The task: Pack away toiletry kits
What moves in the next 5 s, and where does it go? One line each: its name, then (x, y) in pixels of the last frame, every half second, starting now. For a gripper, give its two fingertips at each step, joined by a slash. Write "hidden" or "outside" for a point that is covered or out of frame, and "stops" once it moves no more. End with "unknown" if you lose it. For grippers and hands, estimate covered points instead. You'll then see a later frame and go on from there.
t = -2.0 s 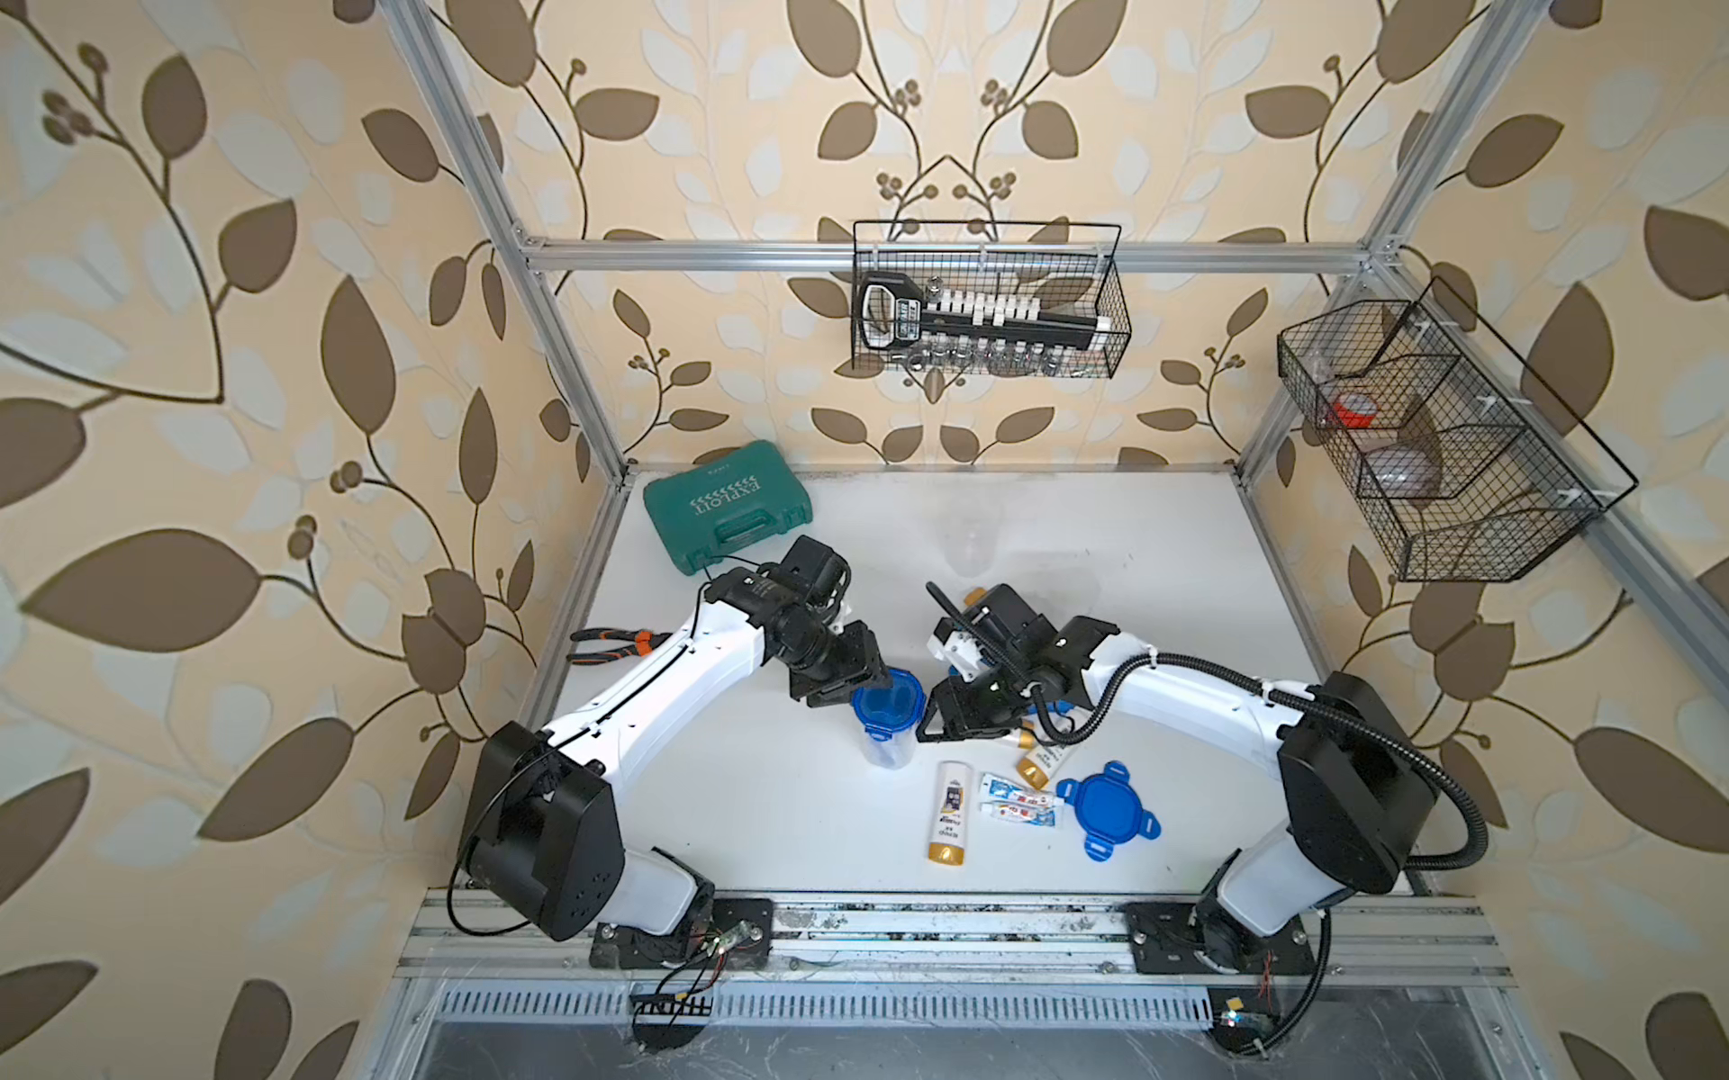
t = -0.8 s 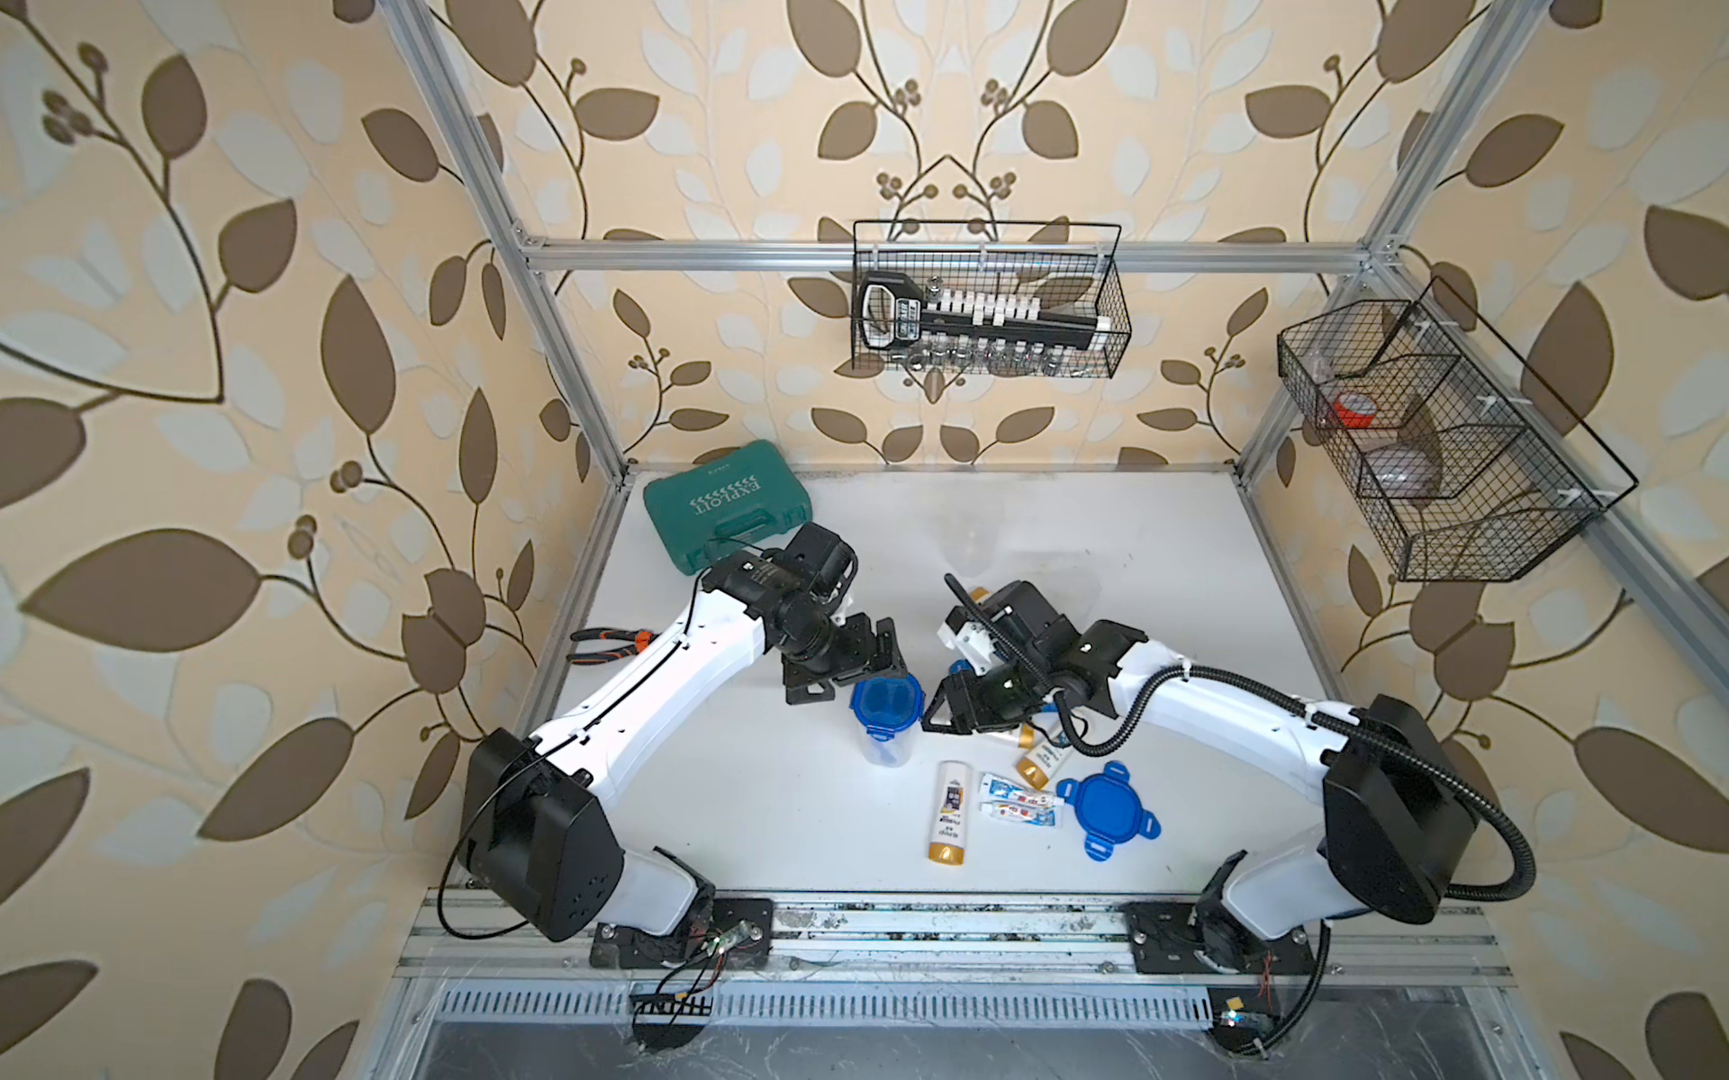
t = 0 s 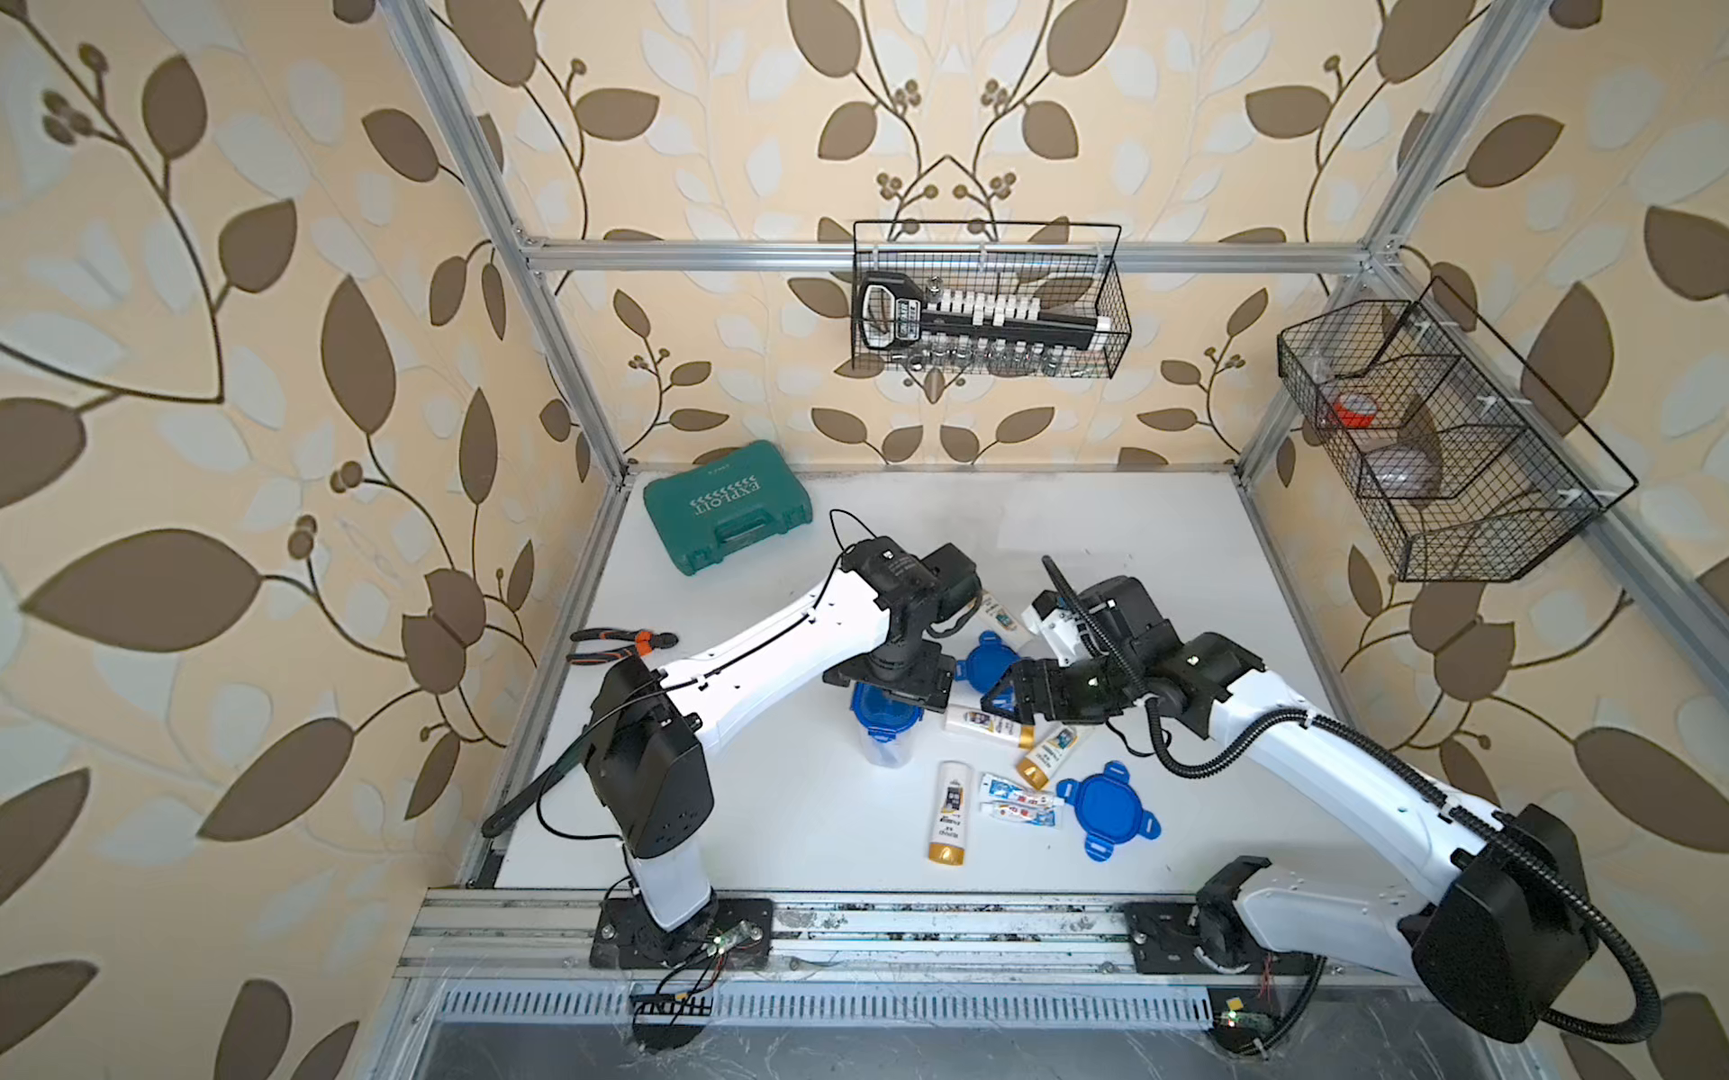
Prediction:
clear container with blue lid: (886, 715) (869, 707) (815, 659) (748, 594) (748, 594) (748, 594) hidden hidden (748, 594) stops
clear open container: (1056, 605) (1056, 605) (1056, 605) (1056, 605) (1056, 605) (1056, 605) (1039, 607) (966, 633) (883, 703) stops
robot's left gripper: (851, 683)/(925, 702) (855, 697)/(917, 712) (759, 632)/(821, 630) (717, 581)/(778, 574) (710, 578)/(778, 571) (721, 560)/(798, 552) (763, 654)/(841, 641) (745, 687)/(823, 671) (725, 717)/(804, 698) (727, 720)/(806, 699) (747, 706)/(824, 687)
robot's right gripper: (984, 705)/(1031, 706) (990, 698)/(1037, 700) (1008, 656)/(1059, 657) (1059, 634)/(1119, 640) (1088, 590)/(1146, 602) (1064, 585)/(1100, 592) (1070, 595)/(1077, 595) (976, 620)/(982, 618) (900, 684)/(909, 681) (881, 665)/(913, 653) (992, 582)/(1061, 584)

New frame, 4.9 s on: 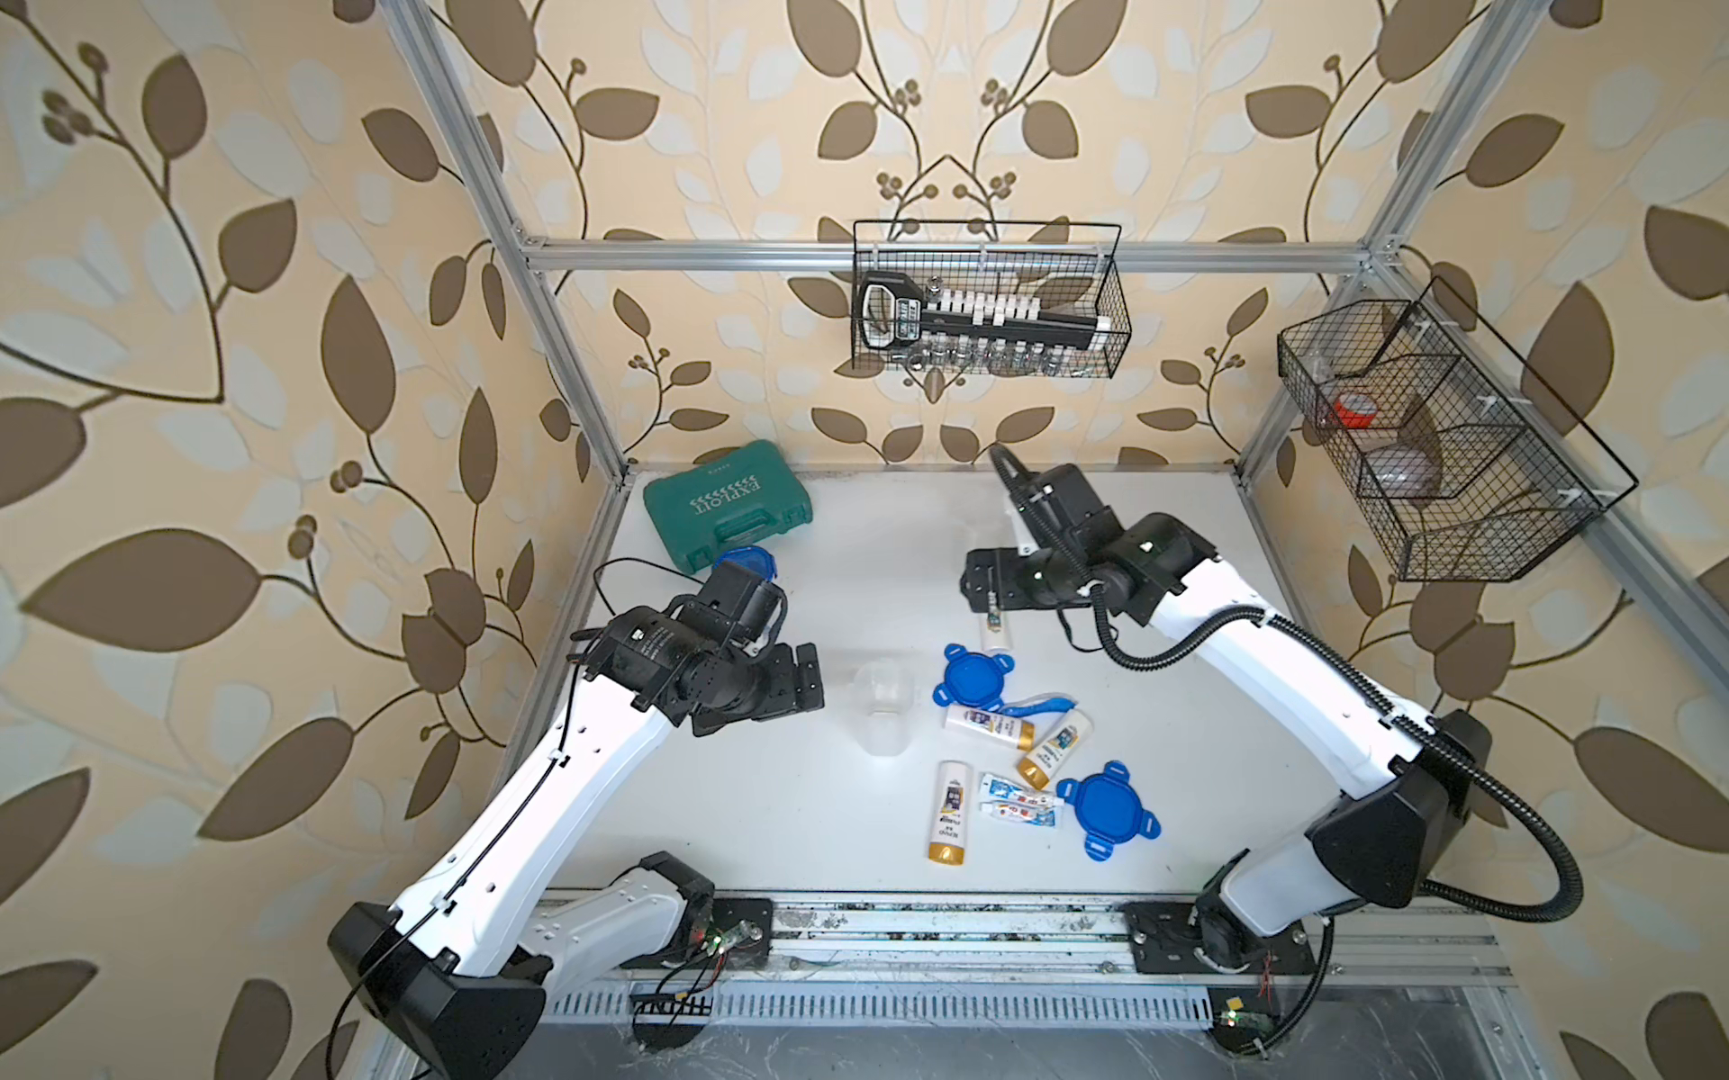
white bottle with orange cap: (994, 621) hidden hidden hidden hidden (949, 626) (912, 659) (889, 667) (881, 673) (871, 687) (865, 706)
robot's left gripper: (742, 709)/(819, 690) (766, 692)/(841, 670) (768, 678)/(843, 656) (766, 666)/(842, 647) (758, 655)/(830, 628) (870, 631)/(929, 602) (896, 652)/(933, 634) (889, 658)/(903, 653) (860, 638)/(876, 639) (863, 647)/(879, 650) (858, 664)/(882, 669)
robot's right gripper: (962, 588)/(1032, 585) (981, 619)/(1042, 619) (982, 626)/(1023, 626) (994, 629)/(1016, 628) (1005, 632)/(1026, 628) (930, 677)/(947, 663) (909, 690)/(926, 675) (894, 695)/(932, 664) (945, 769)/(992, 748) (944, 808)/(992, 792) (940, 816)/(984, 803)

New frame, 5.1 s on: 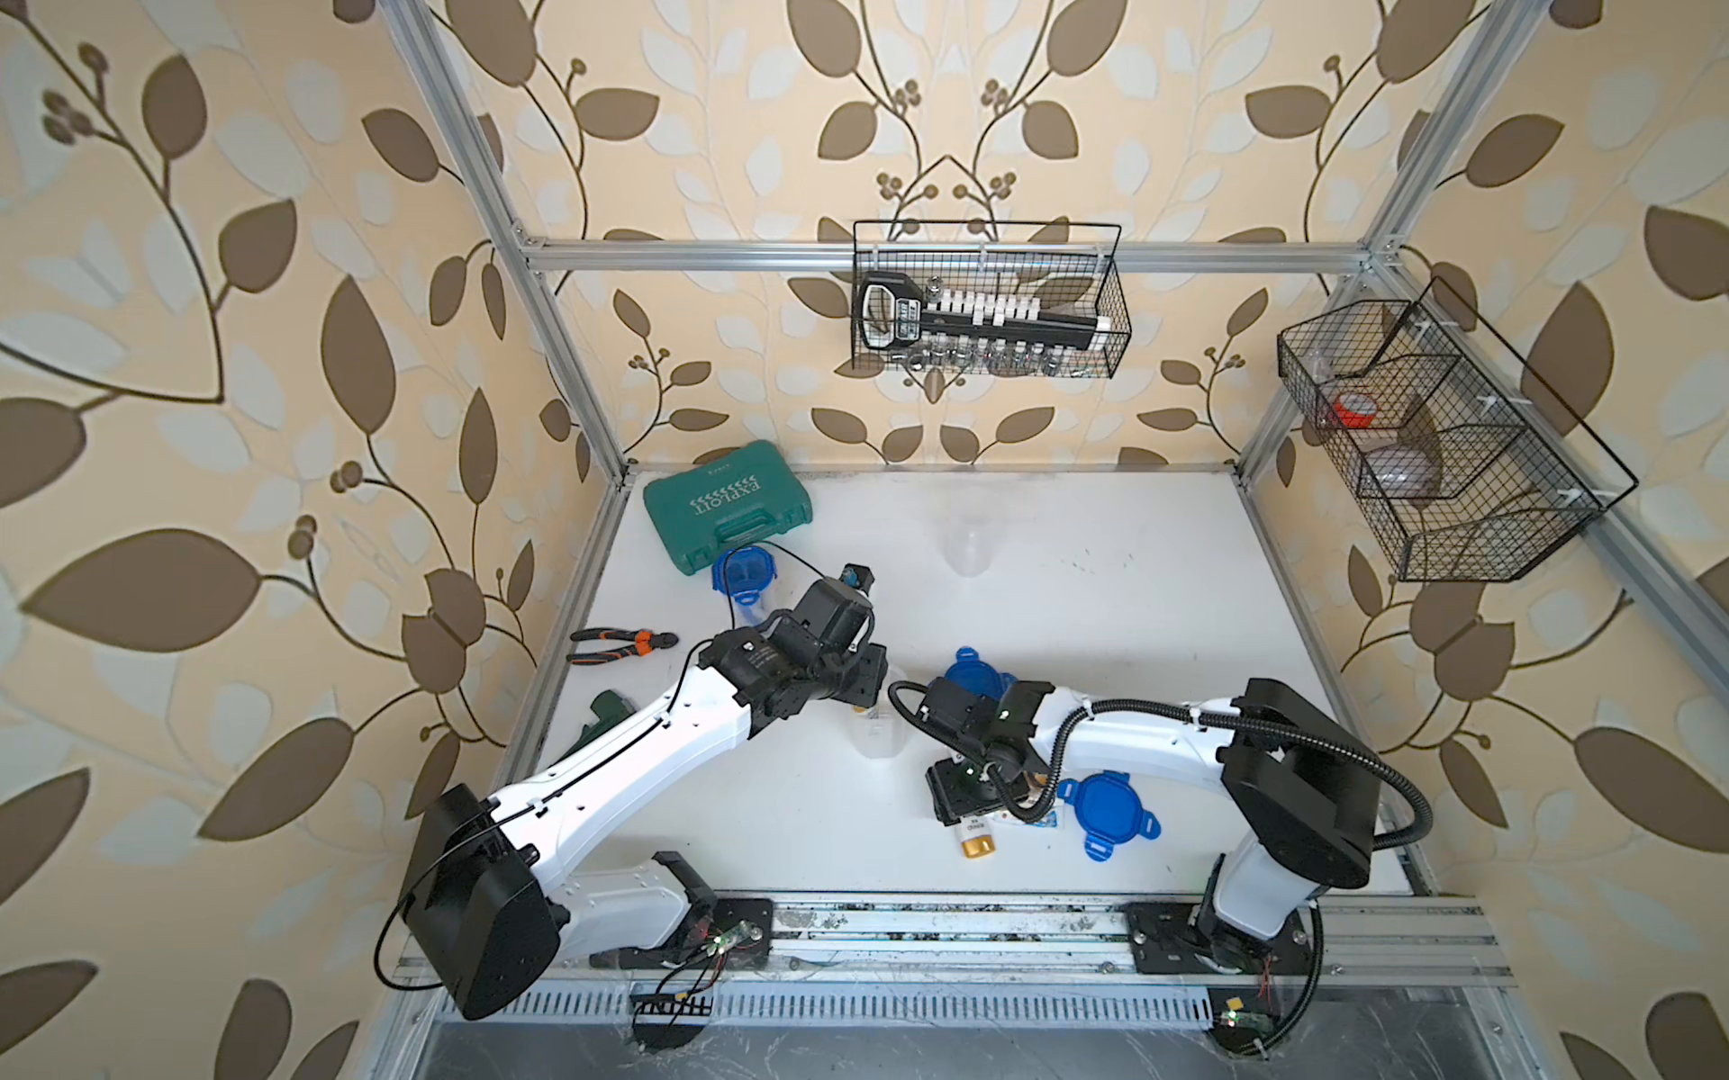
white bottle with orange cap: (964, 810) (975, 807) (981, 797) (987, 786) (994, 772) (1005, 743) (1017, 714) (1008, 678) hidden hidden hidden
blue clip lid: (973, 683) (973, 683) (978, 671) (984, 658) (989, 648) (989, 648) (989, 648) (989, 648) (989, 648) (989, 648) hidden
robot's left gripper: (853, 661)/(886, 669) (838, 663)/(887, 672) (817, 674)/(873, 679) (802, 695)/(864, 700) (792, 697)/(855, 700) (789, 699)/(853, 705) (830, 686)/(897, 704) (941, 644)/(1005, 676) (992, 643)/(1035, 666) (990, 644)/(1035, 669) (1001, 670)/(1027, 685)
robot's right gripper: (940, 815)/(984, 801) (955, 802)/(981, 794) (952, 794)/(973, 786) (966, 770)/(1000, 762) (956, 756)/(992, 745) (969, 757)/(991, 751) (1006, 689)/(1027, 697) (1018, 631)/(1029, 652) stops

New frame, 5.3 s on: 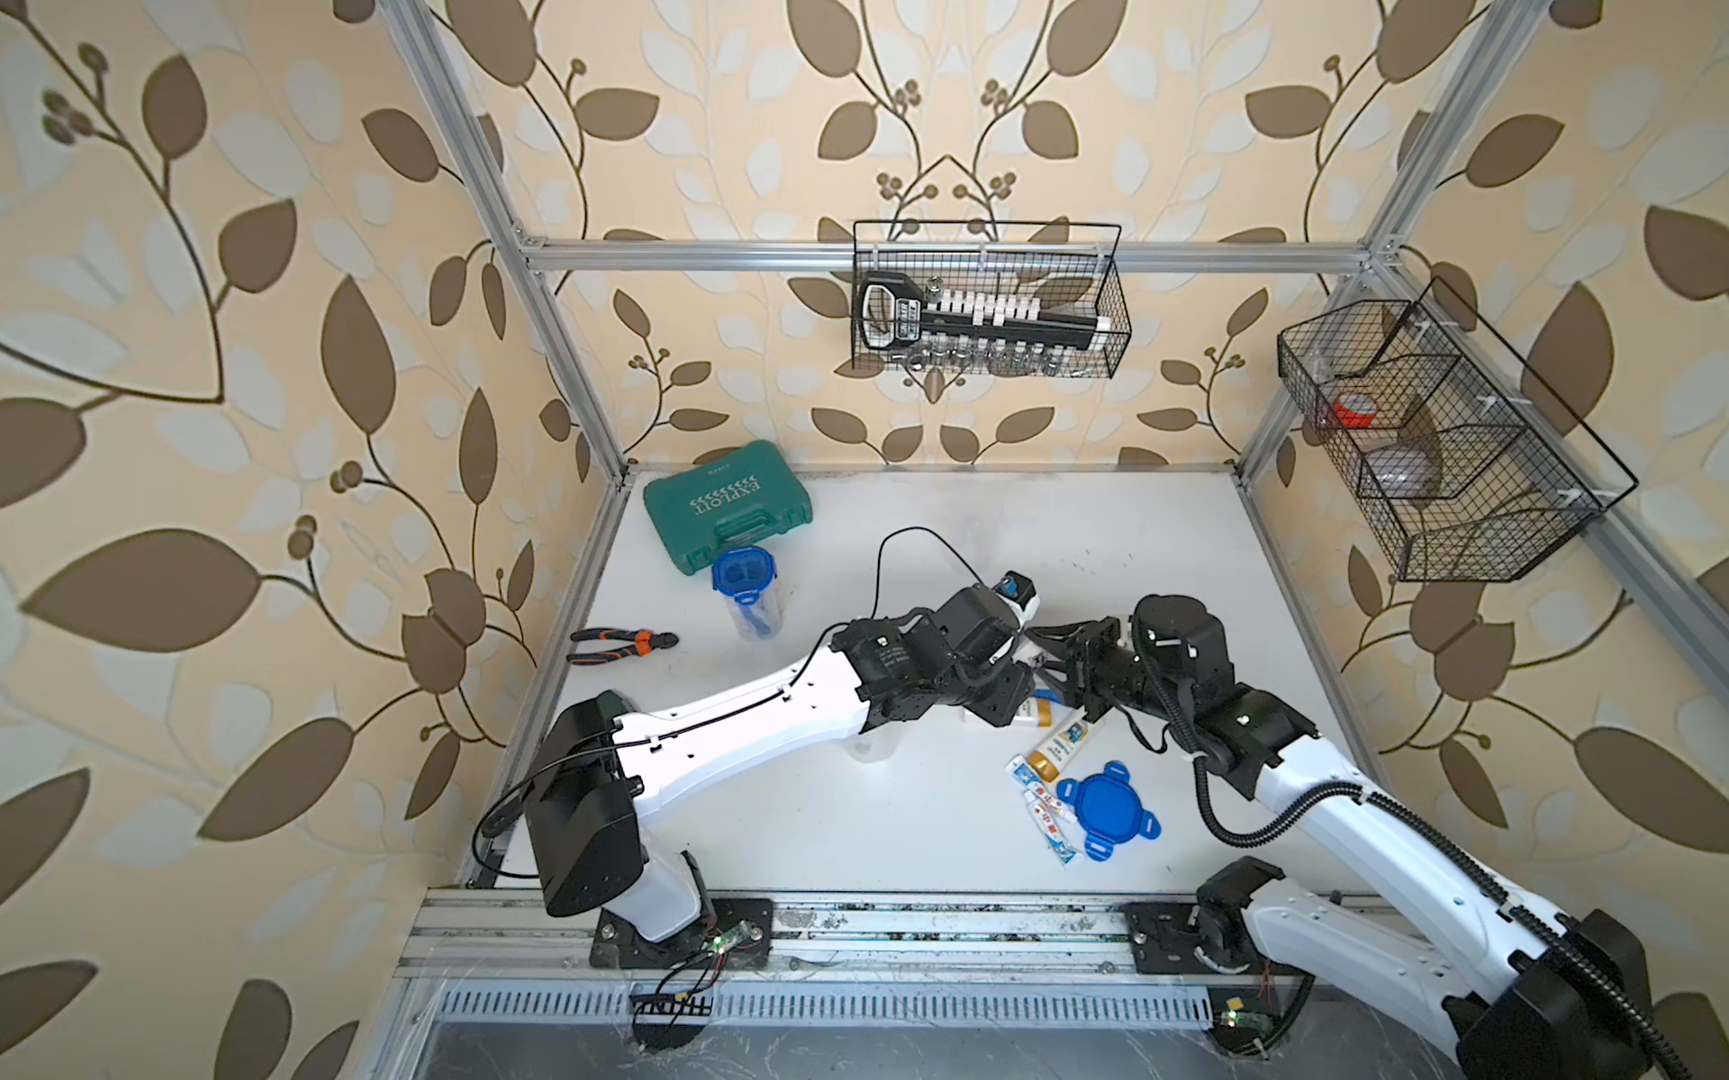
white bottle with orange cap: (1013, 664) (1013, 664) (994, 656) hidden hidden hidden (860, 704) stops
robot's left gripper: (997, 668)/(1032, 688) (1009, 672)/(1024, 681) (970, 668)/(987, 677) (873, 669)/(892, 677) (863, 691)/(881, 698) (862, 693)/(879, 700) (842, 711)/(859, 718) (848, 713)/(864, 719) (841, 697)/(874, 709) (838, 659)/(901, 675) (839, 663)/(917, 674)
robot's right gripper: (1028, 636)/(1030, 660) (1028, 637)/(1031, 662) (1027, 607)/(1042, 656) (1012, 608)/(1053, 606) (1008, 650)/(1051, 630) (1014, 646)/(1058, 625) (1015, 640)/(1062, 625) (1033, 647)/(1086, 641) (1063, 672)/(1118, 673) (1055, 696)/(1101, 692) (1046, 704)/(1088, 698)

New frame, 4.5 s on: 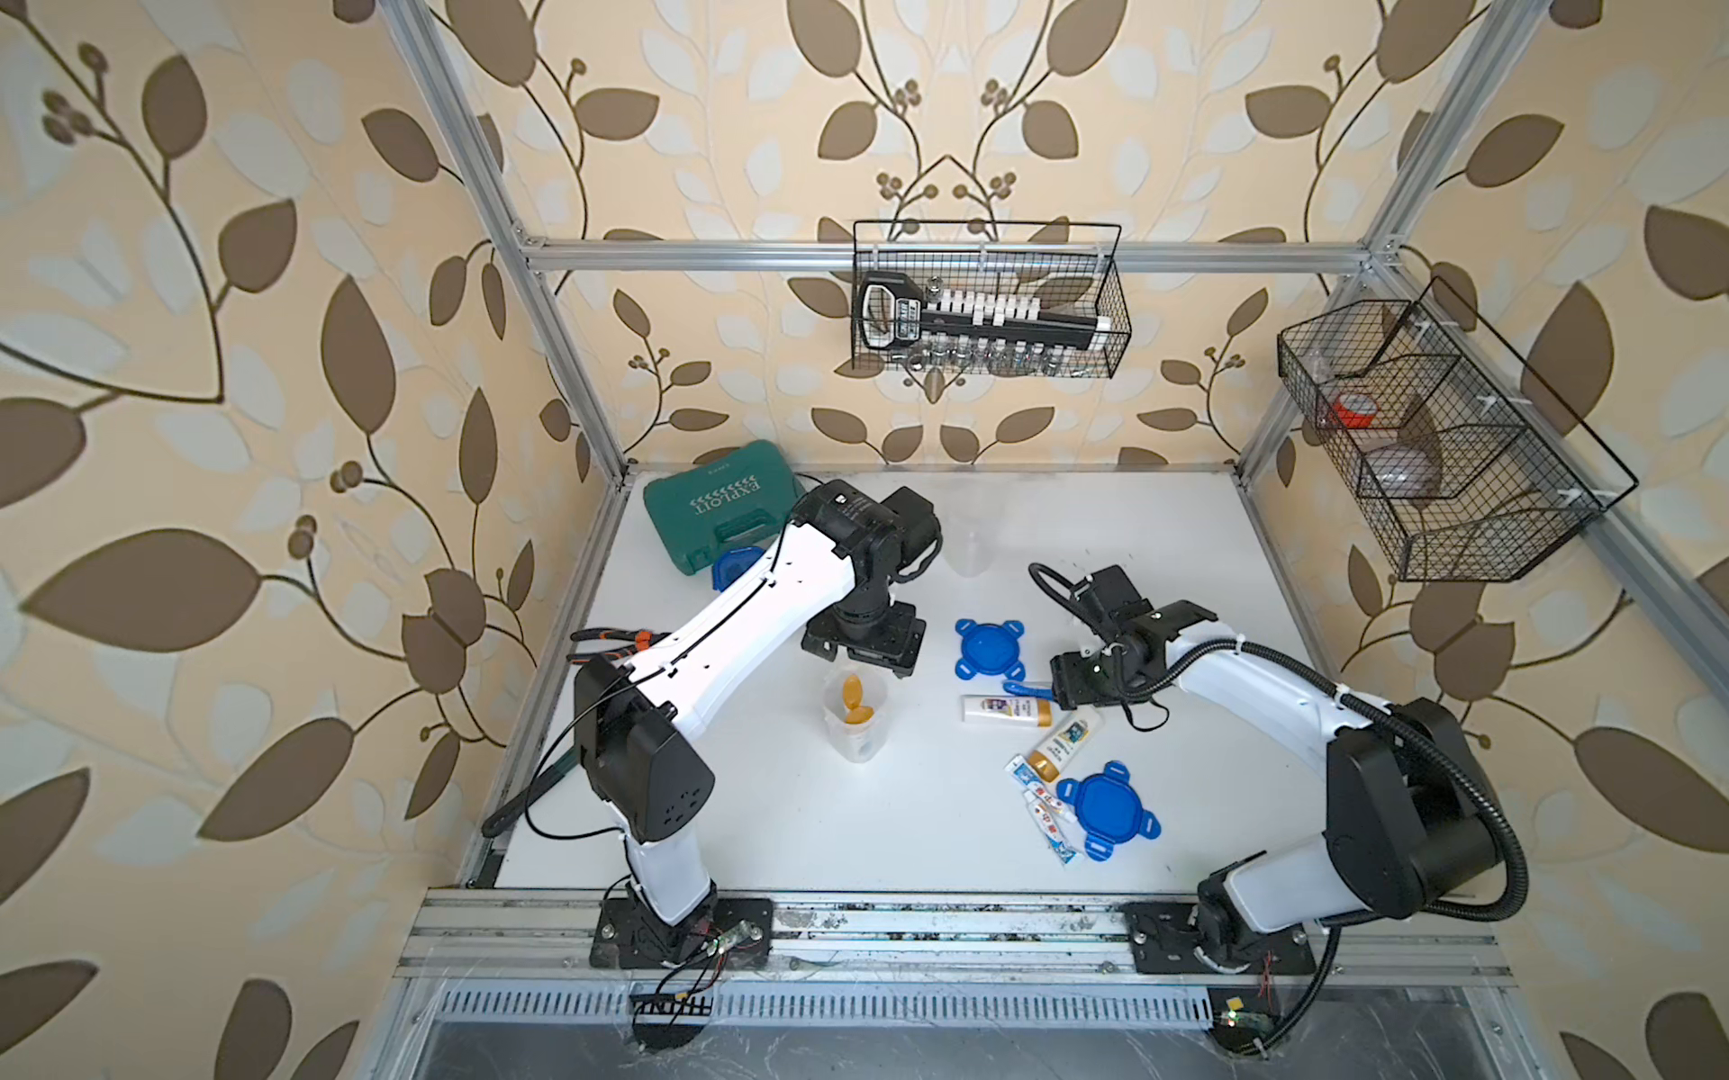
blue toothbrush: (1040, 691) (1029, 688) (1019, 686) (1010, 686) (1010, 686) (1003, 692) (991, 691) (961, 666) (937, 676) (907, 680) (850, 678)
robot's left gripper: (838, 659)/(901, 675) (839, 663)/(917, 674) (840, 664)/(917, 668) (842, 665)/(917, 667) (835, 663)/(911, 664) (835, 663)/(910, 663) (841, 674)/(915, 671) (902, 643)/(966, 629) (929, 650)/(953, 644) (901, 652)/(911, 651) (842, 636)/(852, 638)
robot's right gripper: (1055, 696)/(1101, 692) (1046, 704)/(1088, 698) (1028, 695)/(1058, 686) (1012, 695)/(1055, 674) (997, 689)/(1025, 675) (1002, 706)/(1017, 698) (1004, 712)/(1016, 706) (958, 684)/(967, 675) (933, 689)/(942, 683) (912, 691)/(938, 675) (998, 751)/(1041, 745)

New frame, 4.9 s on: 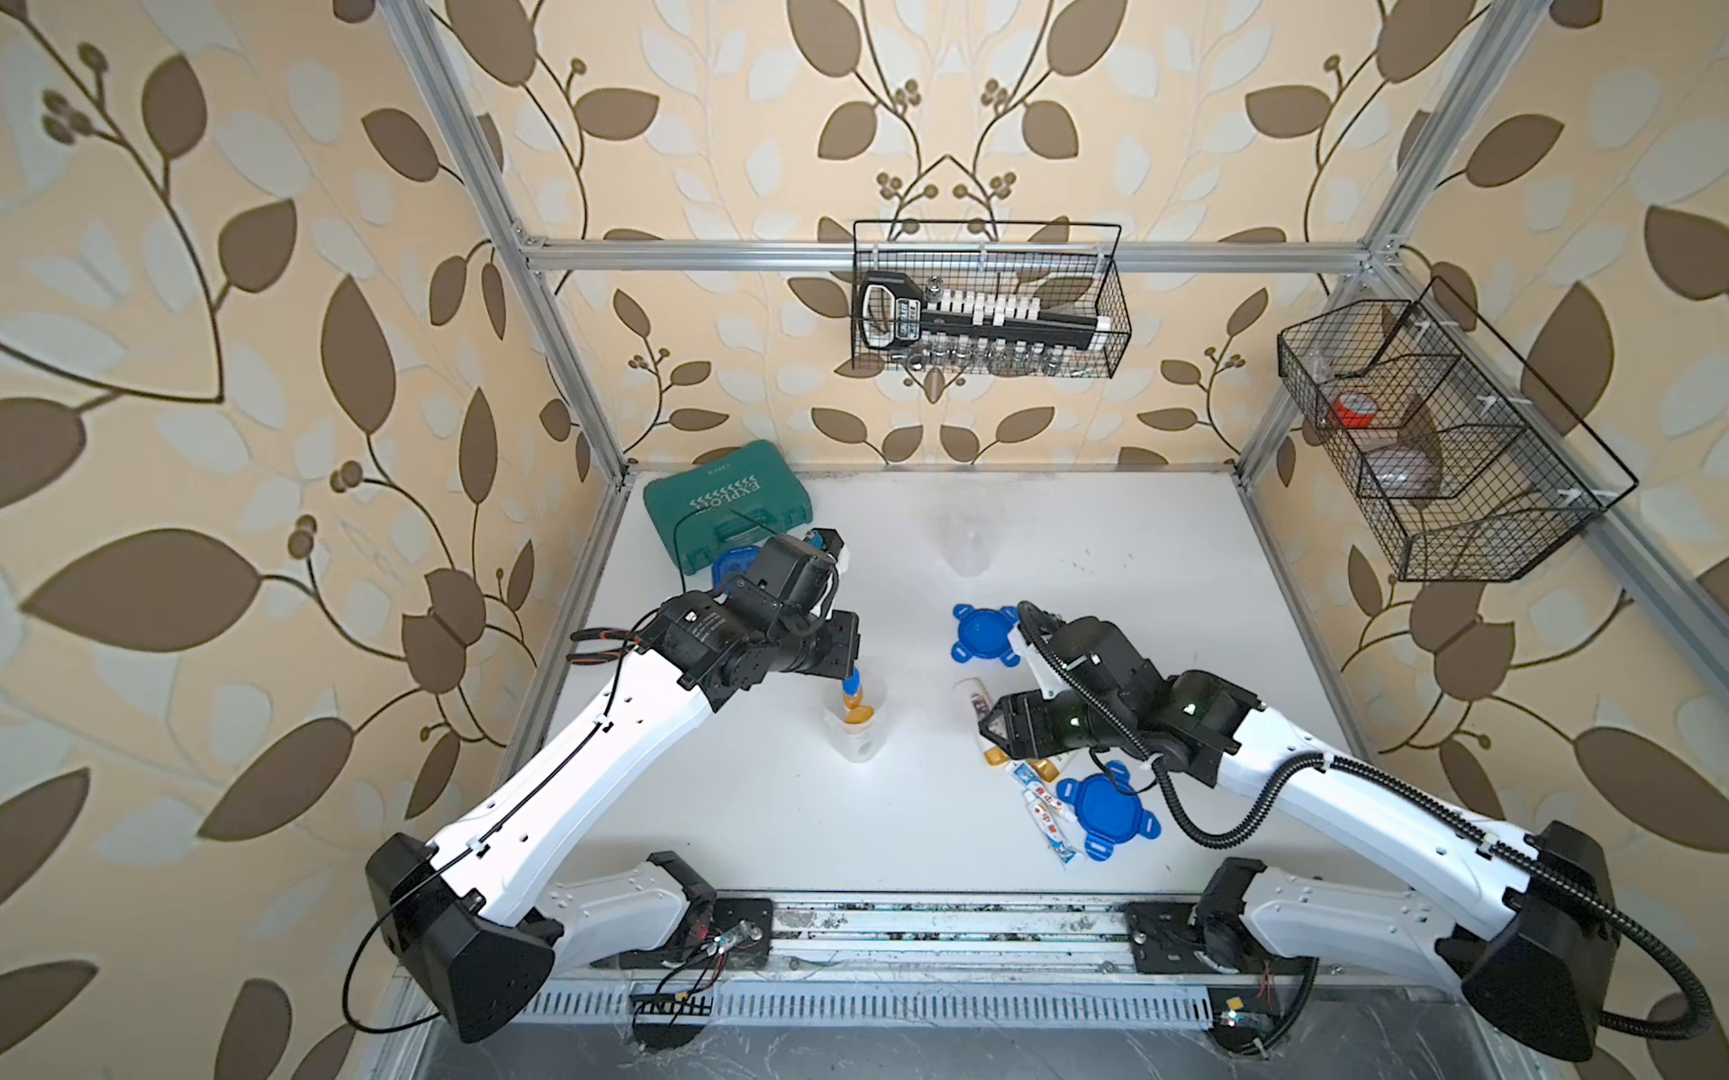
blue toothbrush: (851, 675) (845, 688) hidden hidden (843, 721) stops
small toothpaste tube: (1051, 829) (1051, 829) (1051, 829) (1051, 829) hidden (1046, 834) (994, 774) (924, 715) (900, 709) (859, 699) hidden
robot's left gripper: (845, 641)/(855, 643) (845, 645)/(855, 648) (829, 667)/(839, 671) (825, 656)/(861, 668) (811, 646)/(865, 659) (801, 637)/(856, 648) (851, 677)/(917, 684) (901, 672)/(941, 670) (911, 680)/(913, 680) (851, 634)/(854, 634) (858, 625)/(861, 626)
robot's right gripper: (982, 729)/(1023, 720) (1021, 776)/(1068, 773) (1026, 796)/(1072, 794) (1036, 831)/(1076, 826) (1044, 845)/(1080, 838) (1044, 839)/(1053, 836) (982, 761)/(987, 758) (916, 715)/(921, 711) (904, 715)/(933, 698) (1040, 732)/(1111, 748) (1088, 785)/(1162, 817)

